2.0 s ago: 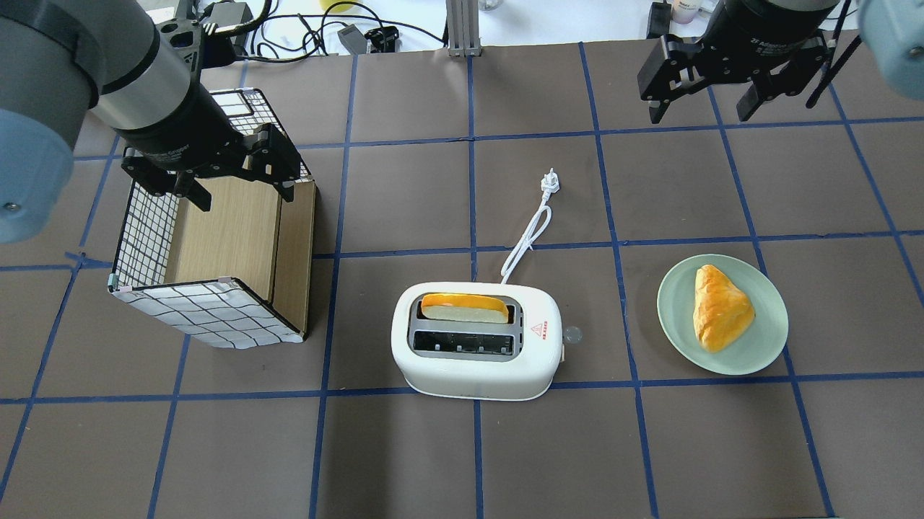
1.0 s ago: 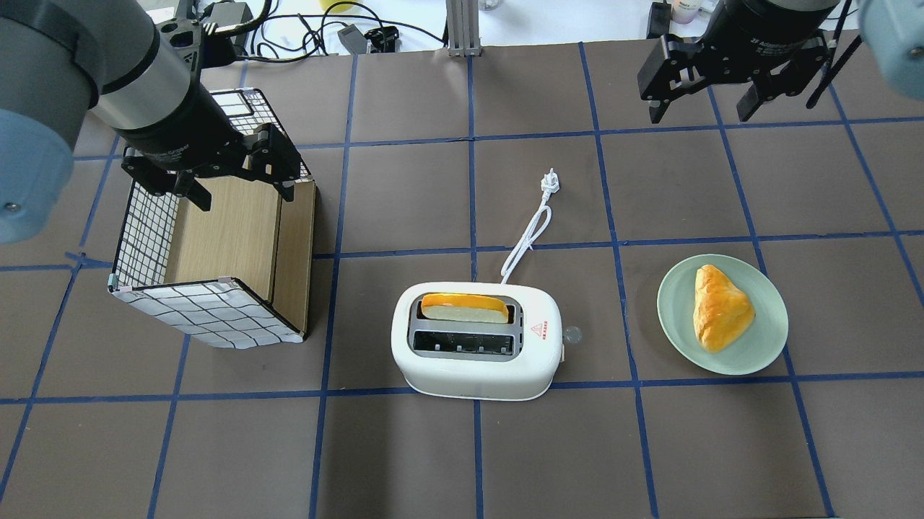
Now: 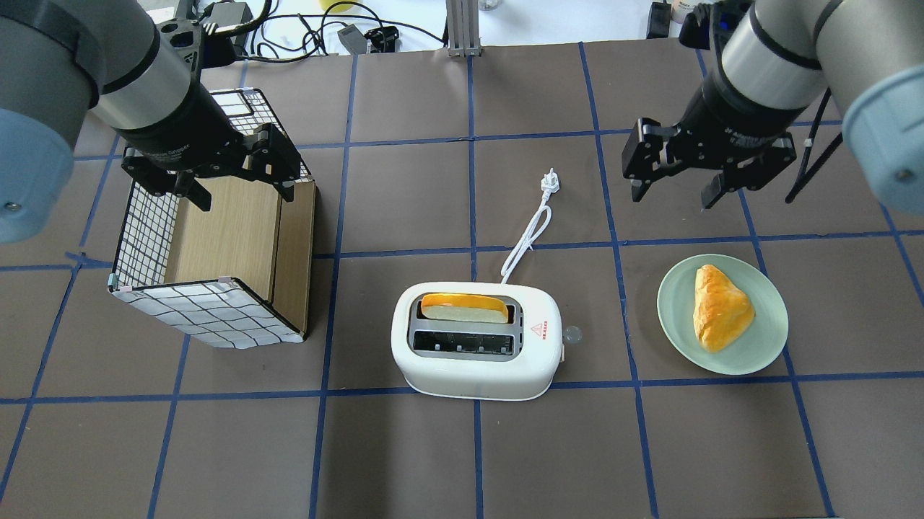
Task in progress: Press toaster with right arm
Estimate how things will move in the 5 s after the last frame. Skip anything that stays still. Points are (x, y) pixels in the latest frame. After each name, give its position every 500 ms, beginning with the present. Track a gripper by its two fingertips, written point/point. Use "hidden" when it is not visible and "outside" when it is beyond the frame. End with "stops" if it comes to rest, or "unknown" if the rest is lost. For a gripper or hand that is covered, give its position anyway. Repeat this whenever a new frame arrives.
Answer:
robot's right gripper: (637, 194)/(702, 201) (653, 290)/(667, 292) (636, 305)/(637, 305) (602, 318)/(602, 318) (586, 316)/(586, 316) (577, 317)/(577, 317) (573, 328)/(573, 328) (574, 344)/(574, 344) stops

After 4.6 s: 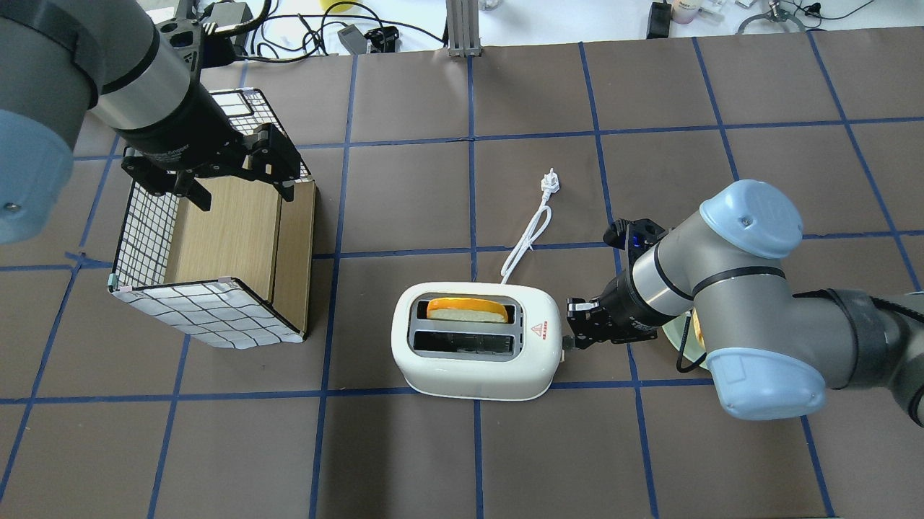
robot's right gripper: (580, 341)/(580, 341) (578, 348)/(578, 348) (583, 350)/(584, 350) (632, 347)/(632, 347) (660, 322)/(661, 322) (679, 257)/(679, 257) (682, 202)/(682, 202) (671, 137)/(703, 136) (648, 118)/(727, 115) (647, 126)/(727, 122) (651, 114)/(731, 110)

